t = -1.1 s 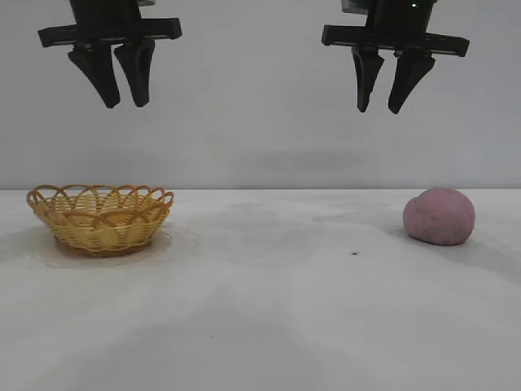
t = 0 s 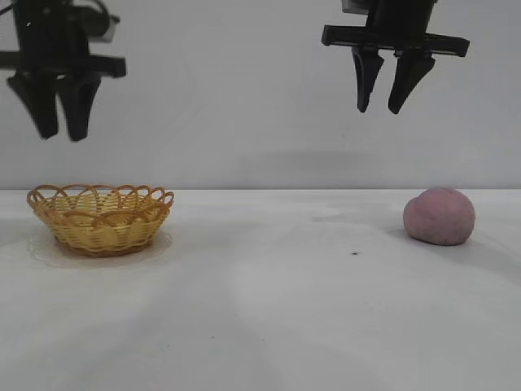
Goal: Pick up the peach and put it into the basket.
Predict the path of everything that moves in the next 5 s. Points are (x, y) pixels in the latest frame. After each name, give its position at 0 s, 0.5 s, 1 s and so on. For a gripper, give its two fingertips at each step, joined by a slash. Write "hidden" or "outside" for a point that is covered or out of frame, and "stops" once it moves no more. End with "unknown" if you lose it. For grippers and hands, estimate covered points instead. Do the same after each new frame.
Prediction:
yellow wicker basket: (101, 218) (118, 216) (182, 160) (243, 193) (237, 228) stops
pink peach: (439, 217) (439, 217) (439, 217) (439, 217) (439, 217) (439, 217) (439, 217) (439, 217) (439, 217) (439, 218) (381, 187)
left gripper: (48, 137)/(77, 139) (66, 183)/(82, 184) (110, 156)/(121, 143) (158, 207)/(163, 182) (133, 253)/(173, 224) (109, 184)/(177, 144) outside outside outside outside outside
right gripper: (362, 112)/(394, 113) (361, 112)/(393, 113) (362, 112)/(395, 114) (360, 112)/(392, 114) (358, 112)/(390, 114) (356, 111)/(388, 114) (353, 111)/(384, 114) (356, 113)/(387, 116) (365, 119)/(397, 120) (398, 186)/(429, 184) (369, 171)/(386, 165)

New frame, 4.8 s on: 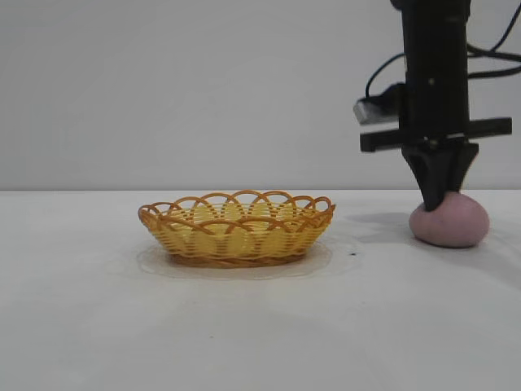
pink peach: (449, 220) (279, 137) (247, 215) stops
right gripper: (431, 209)/(448, 204) (275, 114)/(294, 108) (235, 193)/(254, 192) (314, 72)/(356, 74) (474, 131)/(519, 130) outside outside outside outside outside outside

